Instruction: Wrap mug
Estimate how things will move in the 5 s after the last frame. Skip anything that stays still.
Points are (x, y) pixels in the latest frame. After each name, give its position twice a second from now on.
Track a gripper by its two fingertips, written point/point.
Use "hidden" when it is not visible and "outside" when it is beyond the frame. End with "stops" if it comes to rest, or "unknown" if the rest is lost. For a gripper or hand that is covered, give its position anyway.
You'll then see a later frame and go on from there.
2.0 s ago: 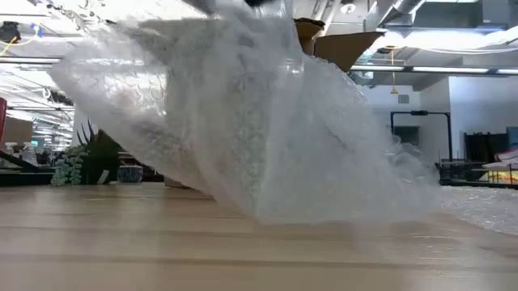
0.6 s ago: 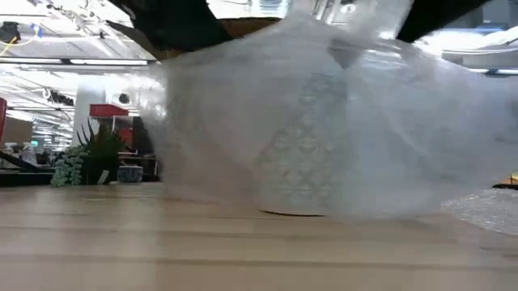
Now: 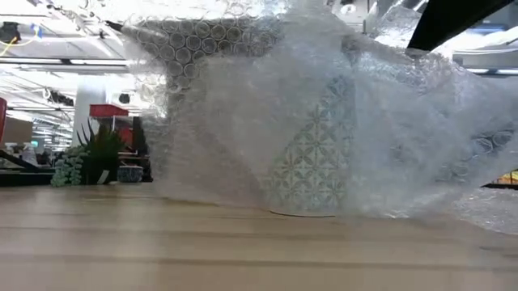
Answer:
patterned ceramic mug: (305, 144) (305, 144) (301, 143) (301, 143) (301, 143) (304, 143) (308, 143) (317, 141) stops
bubble wrap sheet: (324, 115) (324, 116) (334, 129) (342, 123) (342, 123) (349, 127) (356, 129) (357, 121) (360, 127) (363, 130) (364, 130)
left gripper: outside (247, 26)/(236, 23) (323, 85)/(311, 85) (322, 87)/(310, 87) (319, 83)/(308, 85) (272, 65)/(261, 66) (228, 56)/(217, 58) (241, 87)/(231, 91) (237, 64)/(227, 67) (244, 57)/(234, 61) (251, 61)/(241, 66)
right gripper: (403, 57)/(413, 58) (404, 57)/(414, 58) (405, 55)/(414, 57) outside (296, 73)/(306, 74) (304, 93)/(314, 94) (310, 104)/(321, 104) (307, 74)/(319, 75) (310, 103)/(322, 104) (303, 88)/(314, 88) (295, 62)/(305, 62)

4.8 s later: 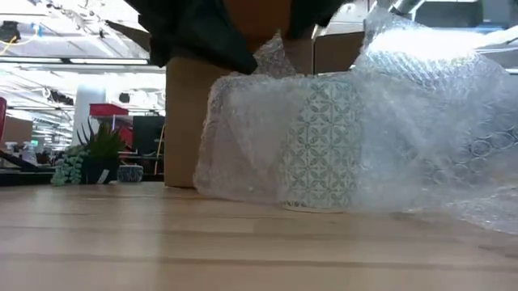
patterned ceramic mug: (317, 143) (317, 144) (324, 143) (317, 143) (311, 143) (318, 142) (327, 141) (335, 142) (343, 143) (340, 141) (340, 140)
bubble wrap sheet: (364, 129) (364, 130) (367, 131) (362, 132) (362, 133) (358, 133) (352, 134) (353, 134) (353, 135) (354, 131) (356, 128)
left gripper: (257, 68)/(247, 73) (242, 52)/(232, 55) (235, 58)/(225, 62) (240, 99)/(230, 103) (249, 131)/(240, 133) (263, 131)/(255, 131) (264, 118)/(255, 120) (239, 108)/(229, 111) (215, 99)/(204, 102) (218, 99)/(208, 103) (222, 99)/(212, 104)
right gripper: (290, 37)/(299, 37) (302, 100)/(313, 100) (336, 58)/(344, 59) (358, 53)/(367, 55) (351, 77)/(362, 80) (347, 89)/(359, 90) (348, 103)/(359, 104) (344, 107)/(355, 108) (340, 112)/(351, 112) (332, 110)/(343, 110) (324, 98)/(335, 98)

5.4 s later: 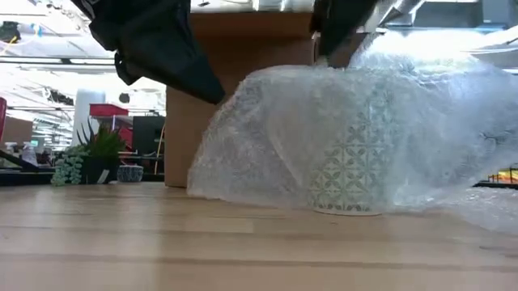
patterned ceramic mug: (348, 141) (348, 141) (350, 141) (350, 141) (360, 142) (360, 143) (363, 141) (362, 141) (357, 141) (351, 141) (345, 141)
bubble wrap sheet: (361, 129) (361, 129) (356, 137) (342, 136) (358, 136) (359, 136) (358, 135) (356, 135) (349, 134) (337, 135) (322, 136)
left gripper: (224, 98)/(215, 103) (225, 99)/(216, 103) (236, 103)/(227, 107) (245, 92)/(236, 98) stops
right gripper: (320, 55)/(329, 55) (395, 24)/(402, 25) (371, 91)/(382, 92) (358, 105)/(369, 106) (335, 82)/(346, 83) (343, 105)/(354, 106) (339, 51)/(349, 52) (345, 93)/(356, 93) (354, 83)/(364, 84) (359, 67)/(369, 68) (335, 74)/(345, 74)

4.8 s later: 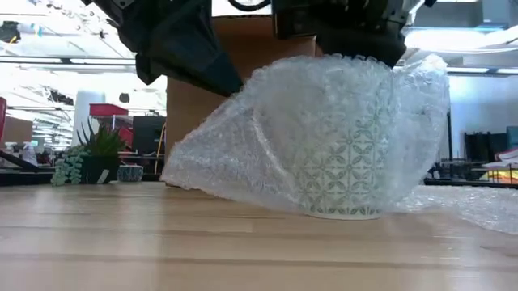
patterned ceramic mug: (342, 141) (348, 141) (347, 141) (344, 141) (345, 141) (343, 141) (350, 139) (398, 144) (414, 147) (423, 148) (425, 147)
bubble wrap sheet: (320, 136) (324, 136) (323, 136) (321, 136) (321, 136) (322, 136) (337, 129) (384, 136) (403, 140) (412, 141) (412, 142)
left gripper: (246, 94)/(237, 99) (243, 95)/(234, 101) (238, 105)/(227, 109) (239, 107)/(229, 111) (222, 49)/(211, 54) (129, 150)/(113, 154) (231, 184)/(221, 187) (258, 99)/(248, 107) (252, 101)/(242, 110) (250, 101)/(240, 111) outside
right gripper: (350, 101)/(361, 101) (341, 44)/(350, 45) (414, 45)/(424, 47) (370, 85)/(381, 87) (348, 73)/(359, 75) (314, 85)/(325, 86) (322, 109)/(333, 109) (356, 105)/(367, 105) (388, 128)/(399, 128) (404, 125)/(417, 125) (409, 121)/(424, 121)

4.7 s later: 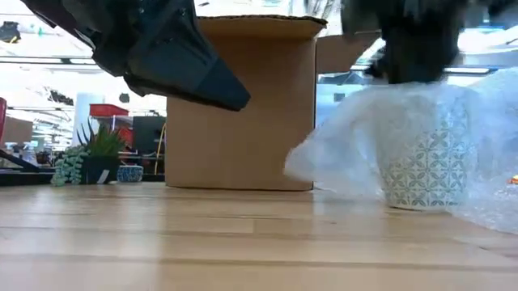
cardboard box: (241, 105) (241, 105) (241, 105) (241, 105) (241, 105) (242, 103) (260, 97) (284, 91) (282, 91) (278, 81) (281, 88)
bubble wrap sheet: (441, 200) (439, 199) (437, 197) (436, 197) (434, 197) (433, 197) (441, 196) (458, 194) (469, 192) stops
right gripper: (406, 117)/(421, 117) (411, 124)/(426, 124) (416, 130)/(431, 130) outside outside outside (281, 69)/(293, 69) (295, 57)/(308, 57) outside outside outside

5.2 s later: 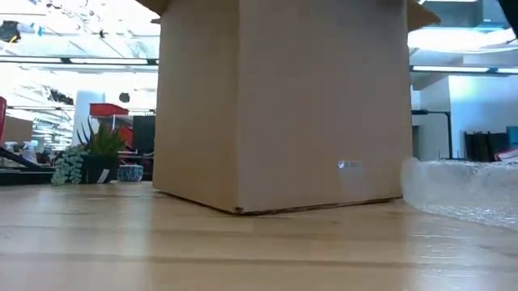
cardboard box: (282, 91) (268, 91) (256, 92) (255, 93) (271, 94) (278, 101) (261, 107) stops
bubble wrap sheet: (471, 192) (458, 192) (450, 196) (450, 196) (451, 199) (449, 201) (441, 200) (441, 200) (441, 220) (331, 230) (299, 233)
left gripper: outside outside outside outside outside (142, 82)/(134, 79) outside outside (224, 112)/(215, 109) (224, 31)/(217, 31) outside
right gripper: outside (243, 81)/(267, 81) outside outside outside (246, 15)/(254, 15) (240, 6)/(247, 6) outside outside (342, 147)/(353, 145) outside

